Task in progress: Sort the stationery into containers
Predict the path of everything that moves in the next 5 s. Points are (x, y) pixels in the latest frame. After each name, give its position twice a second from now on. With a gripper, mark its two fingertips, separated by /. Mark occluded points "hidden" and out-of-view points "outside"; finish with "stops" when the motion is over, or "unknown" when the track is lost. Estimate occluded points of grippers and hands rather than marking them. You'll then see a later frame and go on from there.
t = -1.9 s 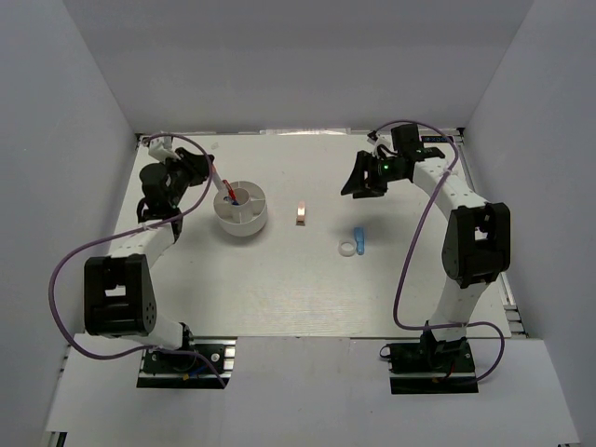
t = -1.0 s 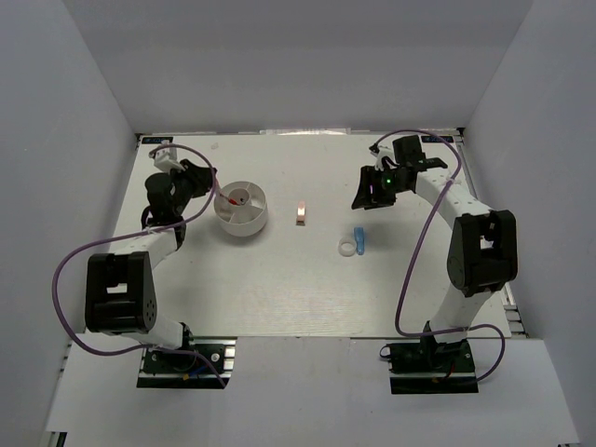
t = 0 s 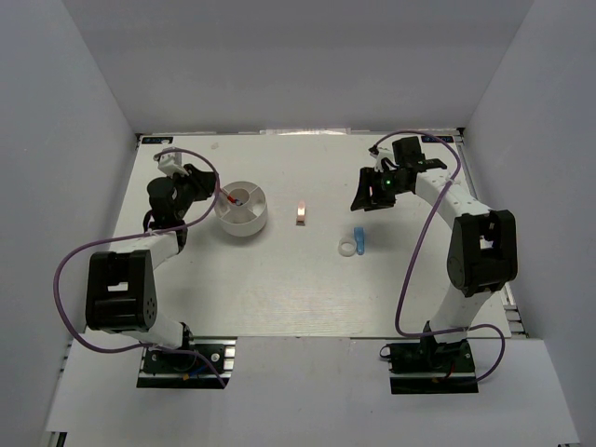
blue correction tape: (359, 240) (359, 240) (359, 240) (360, 240) (356, 233) (340, 216) (331, 221) (328, 227) (329, 231) (328, 232) hidden
robot's left gripper: (212, 173)/(216, 173) (209, 166)/(219, 165) (203, 150)/(214, 151) (202, 159)/(217, 163) (209, 162)/(222, 169) (264, 183)/(267, 199) (311, 250)/(305, 258) (331, 248)/(321, 257) (335, 239)/(329, 245) (333, 239)/(332, 241) (333, 245)/(332, 247)
robot's right gripper: (352, 208)/(364, 209) (353, 213)/(365, 213) (362, 219)/(372, 219) (352, 234)/(366, 233) (359, 236)/(359, 236) (335, 207)/(340, 207) (325, 219)/(330, 220) (326, 222)/(331, 223) (325, 227)/(331, 228) (323, 228)/(329, 229) (322, 225)/(335, 229)

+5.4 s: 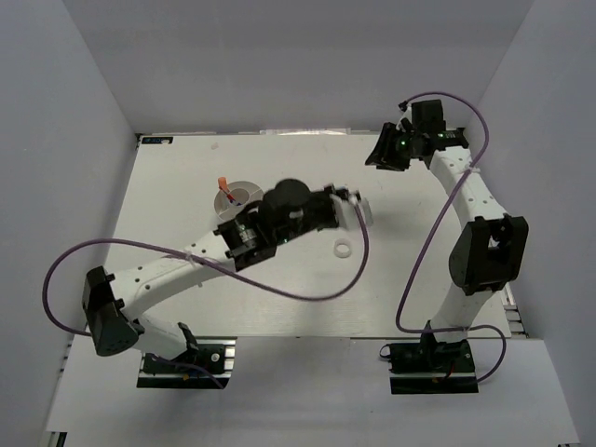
blue correction tape: hidden (271, 143) (258, 159) (251, 162) (244, 166) (243, 172) (244, 179) (248, 189) stops
robot's left gripper: (347, 193)/(348, 197) (271, 132)/(274, 132) (255, 149)/(258, 149) (245, 149)/(248, 149) (242, 155)/(244, 155) (241, 165)/(244, 165) (240, 170)/(246, 170) (240, 156)/(249, 157) (228, 140)/(242, 144) (229, 165)/(243, 169) (231, 170)/(245, 175)
robot's right gripper: (365, 163)/(375, 166) (368, 163)/(375, 166) (368, 174)/(374, 177) (366, 178)/(371, 181) (364, 180)/(370, 184) (362, 181)/(369, 186) (362, 184)/(370, 188) (360, 202)/(360, 202) (346, 230)/(347, 229) (343, 242)/(345, 240) (342, 243)/(345, 239)

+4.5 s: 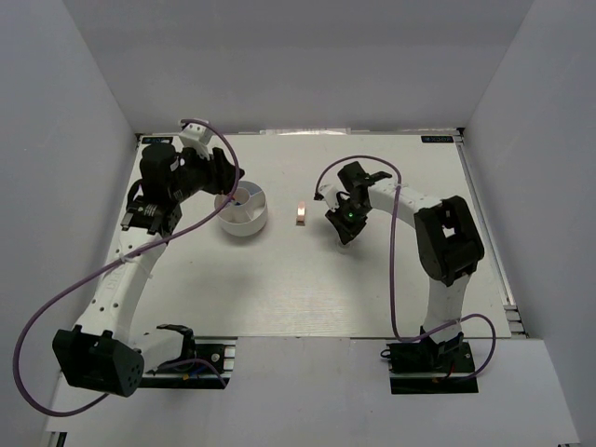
clear tape roll: (346, 247) (346, 243) (345, 238) (345, 235) (345, 235) (343, 236) (320, 237) (308, 254) (308, 260) (307, 263) (299, 271)
robot's left gripper: (229, 165)/(243, 170) (231, 170)/(245, 175) (251, 195)/(260, 208) (258, 201)/(264, 218) (259, 199)/(265, 218) (263, 209)/(268, 227) (292, 240)/(287, 257) (309, 259)/(300, 275) (313, 256)/(304, 270) (309, 256)/(304, 265) (297, 266)/(295, 272)
robot's right gripper: (344, 242)/(345, 240) (342, 243)/(344, 239) (328, 246)/(333, 239) (335, 226)/(337, 225) (348, 228)/(352, 224) (348, 231)/(348, 231) (314, 237)/(314, 237) (304, 251)/(304, 251) (306, 259)/(306, 259) (304, 259)/(304, 258) (301, 252)/(303, 246)

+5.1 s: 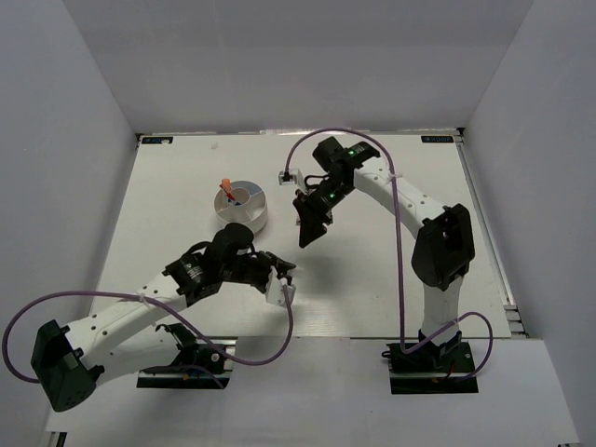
clear tape roll: (297, 274) (288, 255) (253, 239) (239, 224) (239, 218) stops
robot's left gripper: (295, 268)/(294, 275) (287, 255)/(291, 260) (244, 238)/(249, 234) (236, 225)/(238, 219) (233, 220)/(235, 214) (233, 215)/(234, 209) (233, 219)/(237, 198) (218, 189)/(235, 166) (199, 171)/(227, 158) (198, 178)/(225, 164) (196, 178)/(223, 164)
robot's right gripper: (300, 246)/(301, 238) (315, 225)/(318, 219) (323, 221)/(328, 215) (326, 222)/(331, 217) (326, 222)/(331, 216) (326, 222)/(331, 216) (325, 219)/(330, 214) (318, 209)/(332, 204) (288, 211)/(310, 206) (299, 207)/(307, 206) (296, 208)/(305, 207)

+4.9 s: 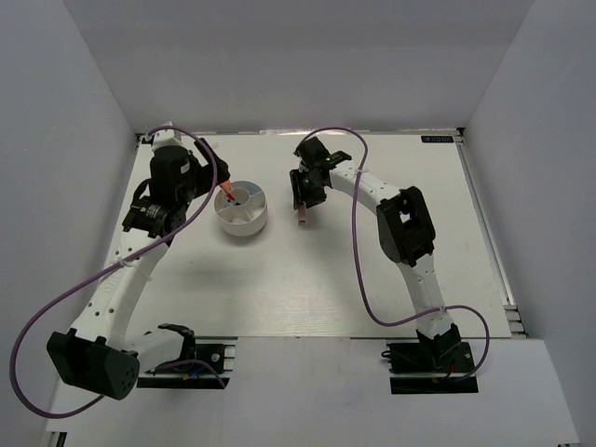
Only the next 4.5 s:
pink mini stapler: (302, 213) (302, 213) (295, 211) (278, 206) (264, 201) (262, 203) (259, 205) (257, 208) stops
robot's left gripper: (196, 178)/(224, 164) (197, 179)/(223, 165) (200, 183)/(226, 169) (203, 182)/(228, 168) (205, 184)/(230, 169) (205, 186)/(230, 171) (205, 188)/(230, 172) (205, 190)/(230, 174) (206, 184)/(235, 177) (209, 209)/(239, 209)
robot's right gripper: (296, 208)/(306, 207) (298, 208)/(304, 207) (294, 193)/(300, 193) (276, 186)/(281, 188) (263, 192)/(268, 195) (261, 195)/(266, 197) (259, 196)/(264, 199) (253, 194)/(264, 199) (272, 162)/(292, 166) (365, 181)/(391, 172)

